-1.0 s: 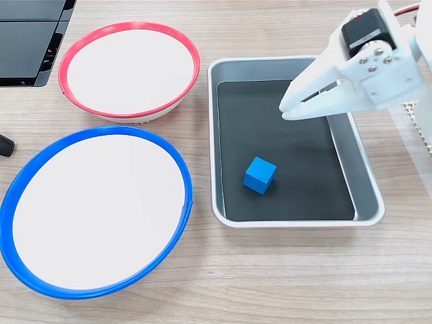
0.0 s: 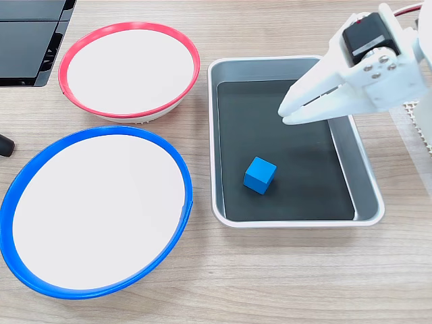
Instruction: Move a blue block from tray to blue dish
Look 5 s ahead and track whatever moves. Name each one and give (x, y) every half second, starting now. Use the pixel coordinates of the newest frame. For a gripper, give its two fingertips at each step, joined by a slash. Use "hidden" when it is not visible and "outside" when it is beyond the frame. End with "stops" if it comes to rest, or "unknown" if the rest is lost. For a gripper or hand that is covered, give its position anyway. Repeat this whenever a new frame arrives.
blue block: (260, 176) (260, 176) (261, 173) (261, 171) (258, 165) (254, 146) (185, 166) (99, 198) (91, 200) stops
white robot gripper: (279, 113)/(284, 122) (280, 78)/(273, 101) (254, 118)/(271, 165) (245, 146)/(270, 195) (244, 154)/(258, 183) (242, 134)/(242, 165) (162, 144)/(146, 192) (62, 165)/(30, 231) outside (222, 14)/(223, 31) (271, 98)/(273, 108)

